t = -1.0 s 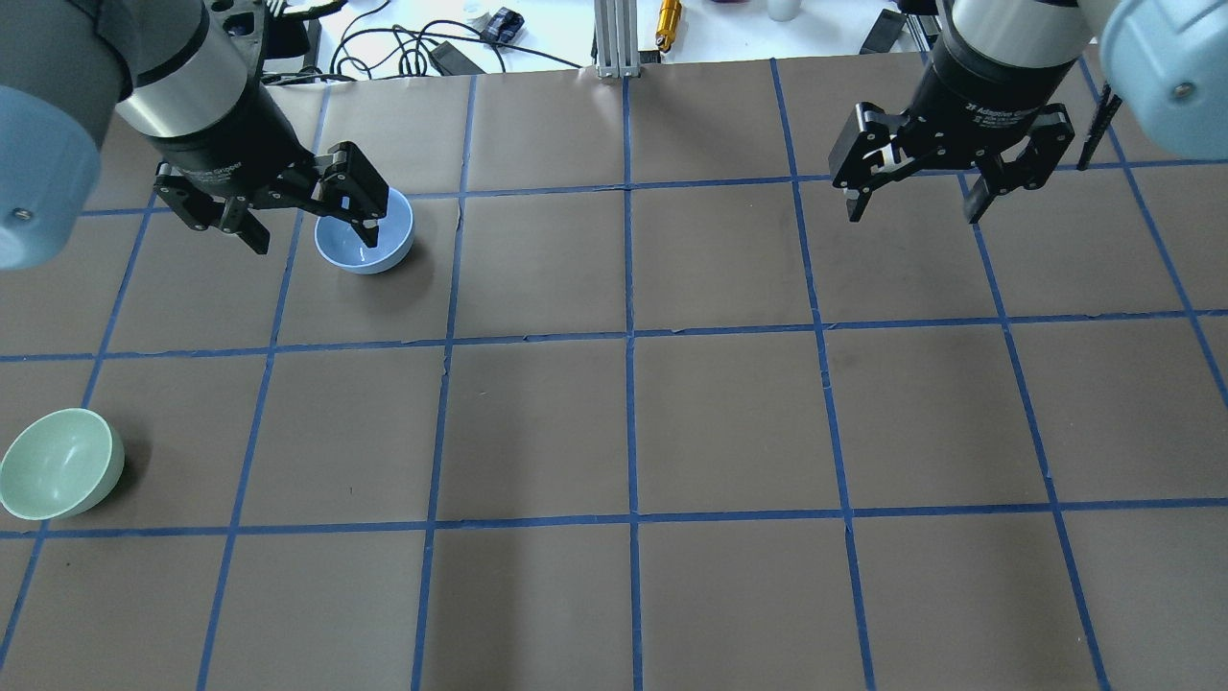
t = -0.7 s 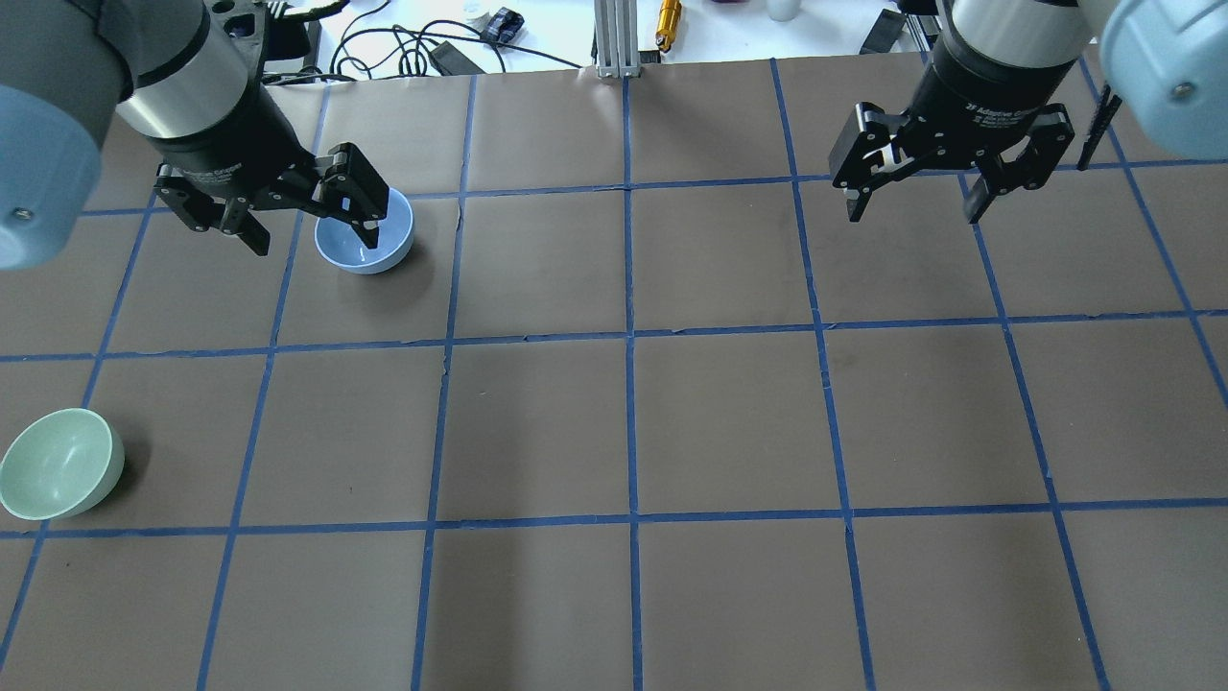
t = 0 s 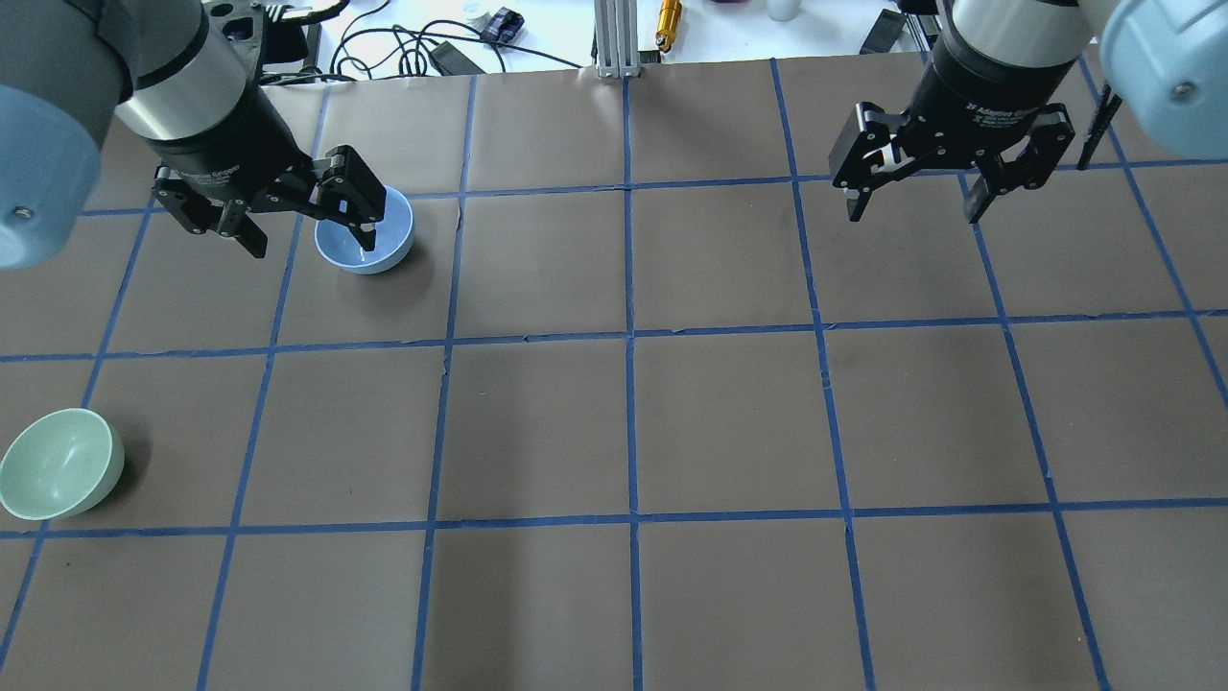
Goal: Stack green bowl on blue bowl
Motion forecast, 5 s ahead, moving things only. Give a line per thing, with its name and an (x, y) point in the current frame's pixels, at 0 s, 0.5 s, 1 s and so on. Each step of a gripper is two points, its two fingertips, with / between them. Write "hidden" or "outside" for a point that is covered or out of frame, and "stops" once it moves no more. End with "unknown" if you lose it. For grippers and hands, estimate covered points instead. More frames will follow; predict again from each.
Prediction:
green bowl: (61, 464) (61, 464) (61, 464) (61, 464) (61, 464) (61, 464) (61, 464) (61, 471) (57, 455) (65, 365) (202, 241)
robot's left gripper: (269, 250)/(367, 244) (221, 254)/(310, 252) (135, 301)/(213, 298) (60, 354)/(130, 352) outside/(59, 401) outside/(33, 459) outside/(38, 466) (6, 467)/(31, 471) (15, 463)/(17, 463) (11, 348)/(14, 348) (150, 232)/(153, 232)

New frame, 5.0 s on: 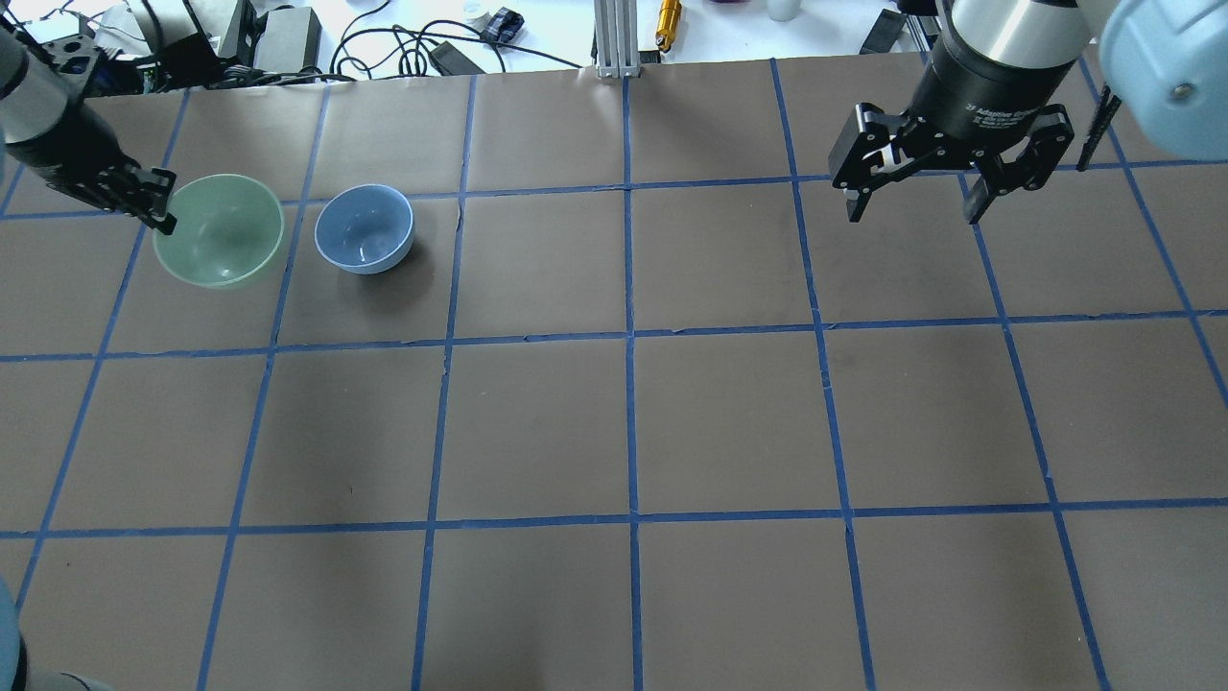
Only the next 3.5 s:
green bowl: (219, 230) (312, 214) (332, 199) (350, 207) (358, 219) stops
robot's left gripper: (164, 229)/(166, 230) (264, 220)/(267, 220) (287, 203)/(289, 202) (306, 216)/(308, 216) (300, 218)/(320, 215) (275, 186)/(342, 178) (284, 159)/(370, 155) (269, 206)/(364, 205)

